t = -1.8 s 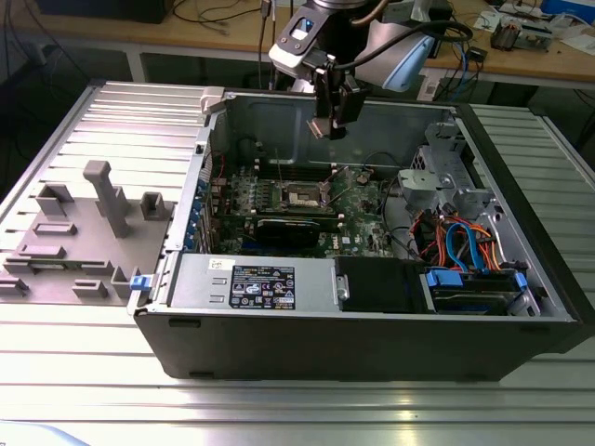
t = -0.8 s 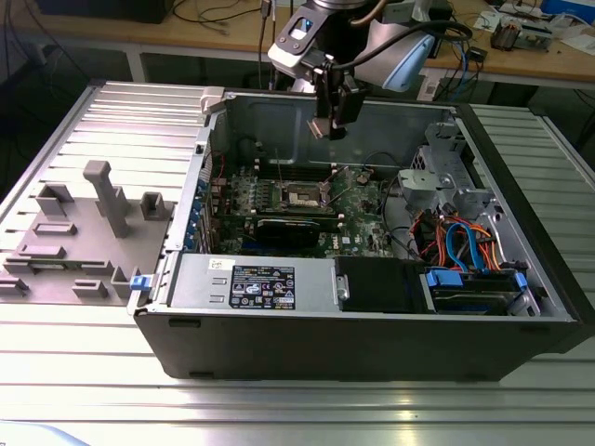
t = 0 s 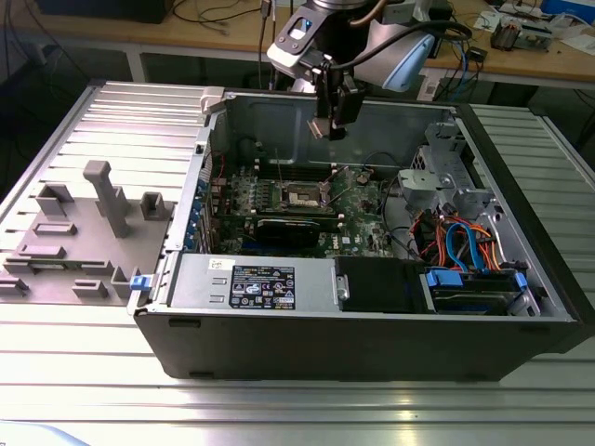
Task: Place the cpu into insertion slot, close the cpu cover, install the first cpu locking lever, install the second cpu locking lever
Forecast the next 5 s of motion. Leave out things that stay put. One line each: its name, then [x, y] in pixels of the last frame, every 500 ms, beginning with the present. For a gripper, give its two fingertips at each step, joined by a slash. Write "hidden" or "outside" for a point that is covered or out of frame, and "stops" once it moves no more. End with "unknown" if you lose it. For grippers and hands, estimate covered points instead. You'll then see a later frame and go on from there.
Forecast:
gripper: [334, 138]/[324, 120] [334, 138]/[324, 120] [334, 138]/[324, 120] [334, 138]/[324, 120] [334, 138]/[324, 120] [334, 139]/[324, 121] [332, 144]/[324, 126] [328, 147]/[322, 129] stops

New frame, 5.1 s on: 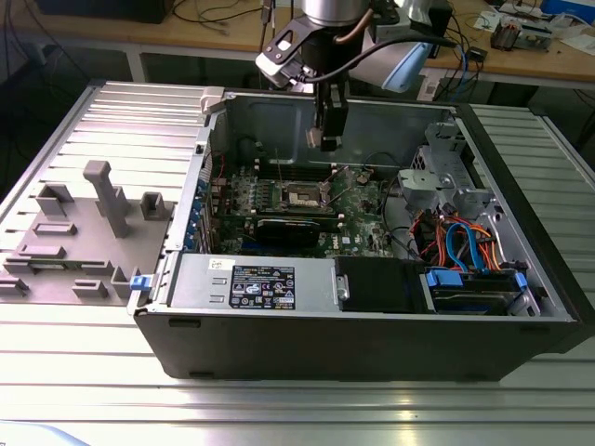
square silver CPU: [323, 138] [323, 139] [323, 140] [323, 143] [323, 144] [323, 144] [322, 145] [321, 147] stops
gripper: [327, 149]/[323, 131] [327, 149]/[323, 131] [326, 150]/[323, 132] [325, 154]/[323, 136] [325, 154]/[323, 136] [325, 154]/[323, 136] [325, 154]/[323, 136] [323, 158]/[321, 140] stops

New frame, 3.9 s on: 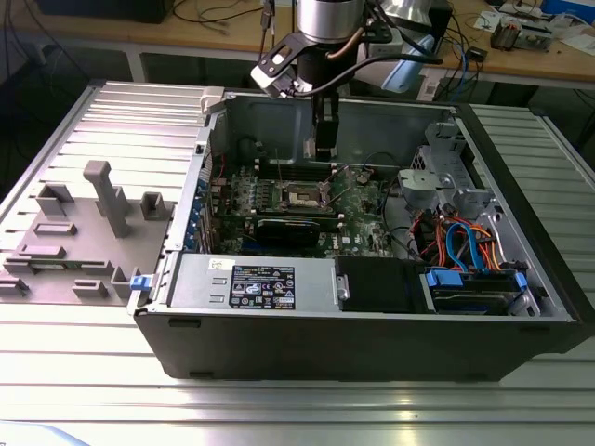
square silver CPU: [320, 149] [320, 150] [319, 151] [319, 151] [319, 152] [316, 159] [314, 165] [311, 171] [311, 176] [310, 181] [309, 184]
gripper: [322, 160]/[320, 141] [322, 160]/[320, 142] [322, 160]/[320, 142] [322, 160]/[320, 142] [321, 163]/[319, 145] [318, 169]/[316, 151] [316, 174]/[313, 156] [313, 181]/[311, 163] [312, 186]/[310, 168] [311, 191]/[310, 173] [310, 195]/[309, 177]

